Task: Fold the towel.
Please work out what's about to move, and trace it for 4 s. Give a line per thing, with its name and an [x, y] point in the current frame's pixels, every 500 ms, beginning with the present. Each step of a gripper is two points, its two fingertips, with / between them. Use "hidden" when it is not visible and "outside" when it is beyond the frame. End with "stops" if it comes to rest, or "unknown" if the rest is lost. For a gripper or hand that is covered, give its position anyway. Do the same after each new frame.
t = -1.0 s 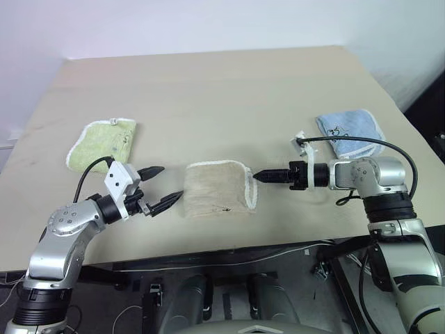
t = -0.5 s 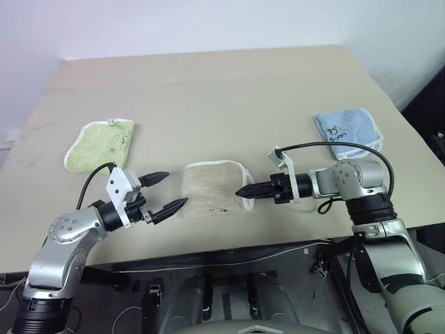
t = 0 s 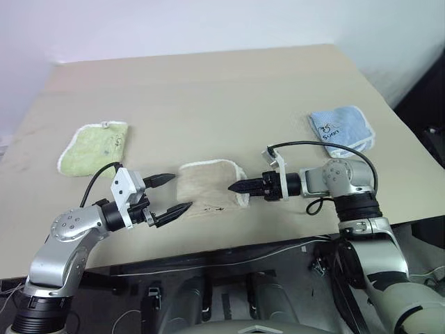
beige folded towel: [212, 187] [213, 189] [268, 152] [338, 105] [364, 107] [360, 120] [363, 127] [367, 129] [366, 129]
left gripper: [176, 175]/[193, 202] [174, 175]/[191, 202] [176, 172]/[192, 199] [181, 169]/[196, 195] [182, 167]/[197, 193] [182, 168]/[197, 193] [181, 168]/[196, 194] stops
right gripper: [227, 188]/[234, 189] [231, 196]/[235, 196] [282, 152]/[284, 155] [346, 98]/[346, 105] [367, 102]/[365, 109] [358, 124]/[357, 130] [356, 137]/[357, 150] [336, 155]/[330, 169] [305, 138]/[285, 166]

